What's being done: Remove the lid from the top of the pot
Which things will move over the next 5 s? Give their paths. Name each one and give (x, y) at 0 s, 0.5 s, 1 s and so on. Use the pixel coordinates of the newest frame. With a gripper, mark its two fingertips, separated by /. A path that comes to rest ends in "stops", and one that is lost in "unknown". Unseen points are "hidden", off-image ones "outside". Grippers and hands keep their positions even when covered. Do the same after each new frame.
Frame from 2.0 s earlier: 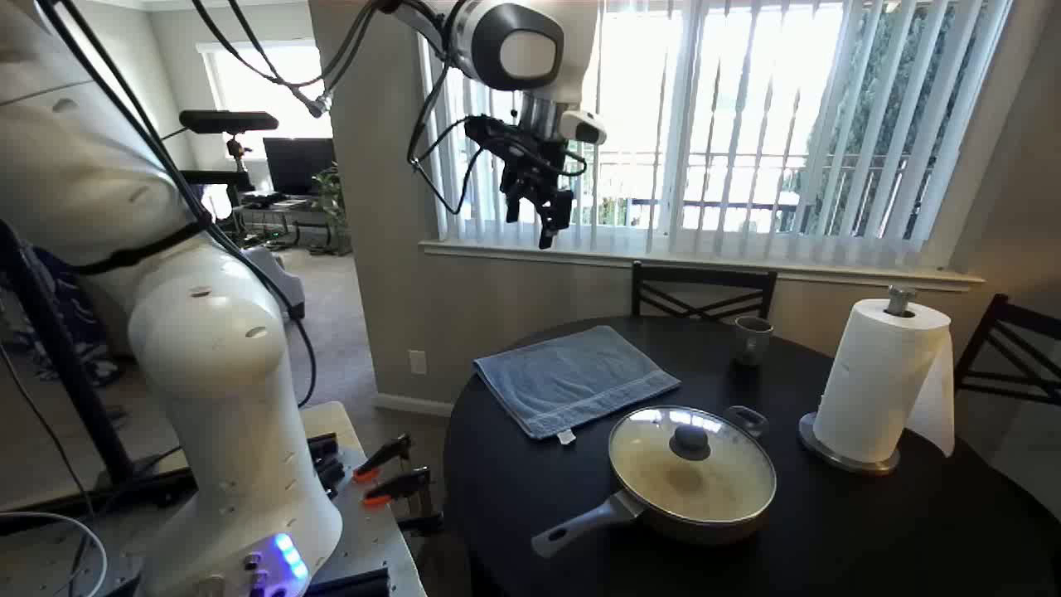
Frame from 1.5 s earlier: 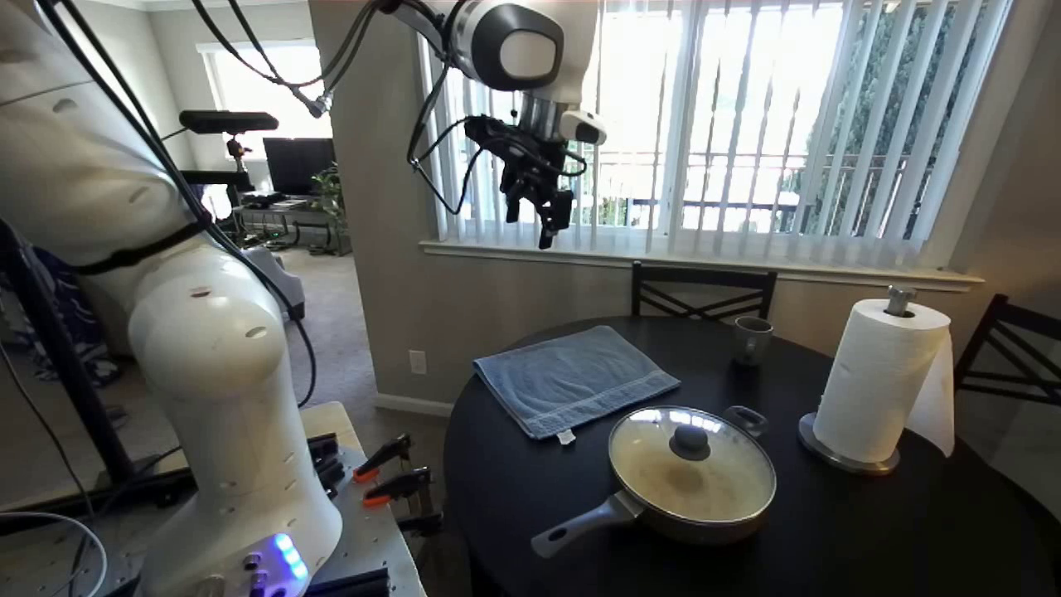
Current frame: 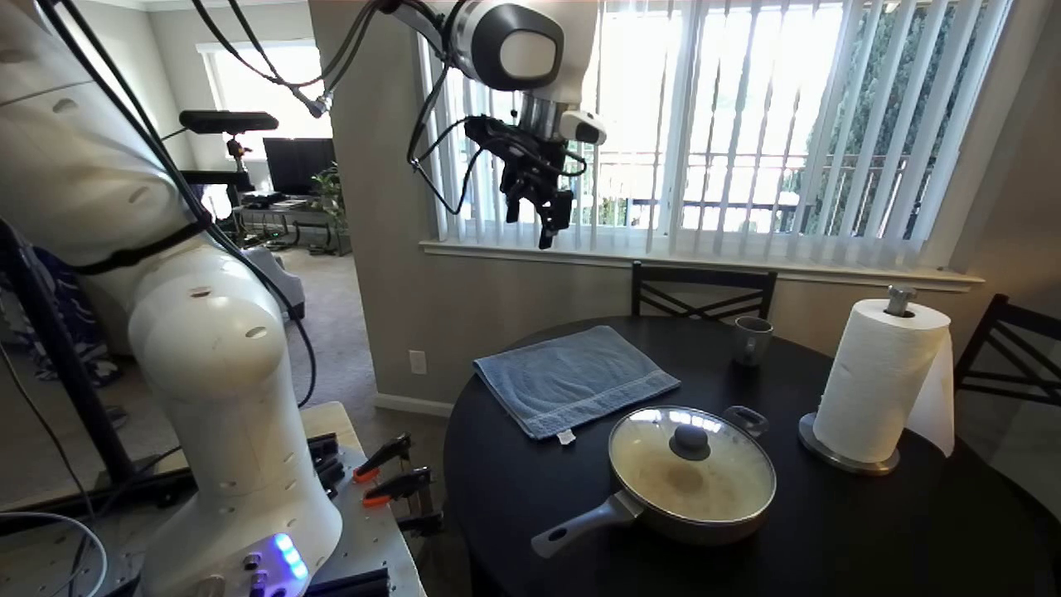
gripper: (543, 248)/(513, 225) (543, 248)/(513, 225) (543, 248)/(513, 225) (543, 248)/(513, 225) (598, 246)/(570, 226) (639, 316)/(620, 296) (626, 381)/(621, 352) (626, 383)/(621, 354) (654, 408)/(649, 377) (666, 437)/(663, 406) (675, 458)/(679, 424)

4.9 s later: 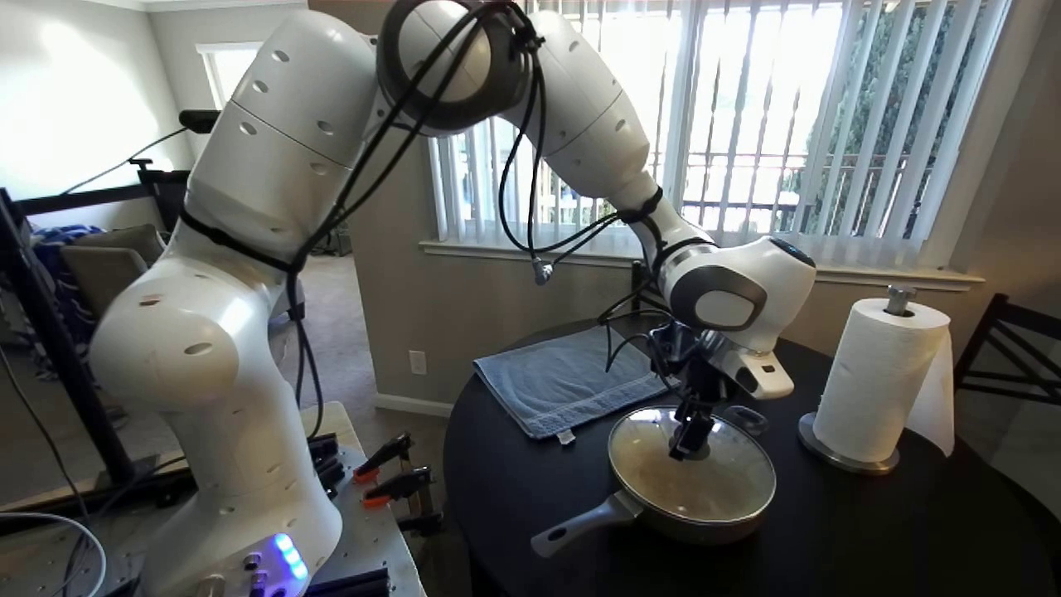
glass lid with dark knob: (691, 463) (691, 463) (691, 463) (691, 463) (691, 463) (692, 462) (693, 449) (673, 386) (628, 335) (601, 342) (588, 353)
gripper: (675, 457)/(678, 423) (686, 454)/(690, 421) (694, 445)/(700, 415) (691, 455)/(701, 427) (678, 458)/(687, 434) (680, 452)/(686, 434) (681, 438)/(686, 420) (664, 373)/(661, 359) (626, 324)/(619, 316) (602, 335)/(593, 326) (593, 344)/(584, 335)

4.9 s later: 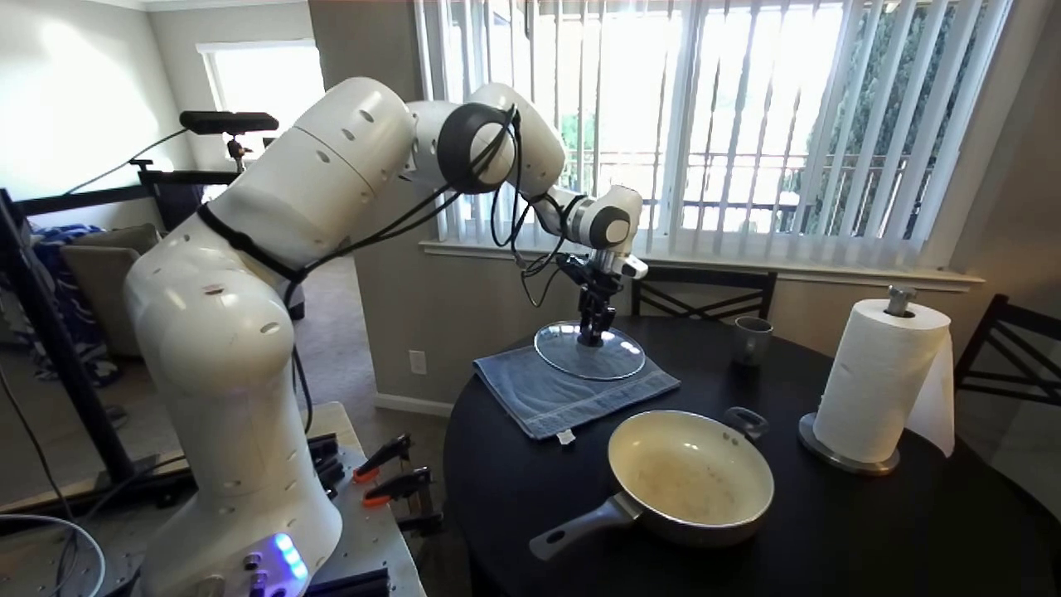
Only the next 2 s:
glass lid with dark knob: (589, 350) (585, 373) stops
gripper: (592, 344)/(584, 334) (589, 356)/(580, 346) (608, 343)/(595, 328) (643, 364)/(639, 342) (653, 392)/(651, 366)

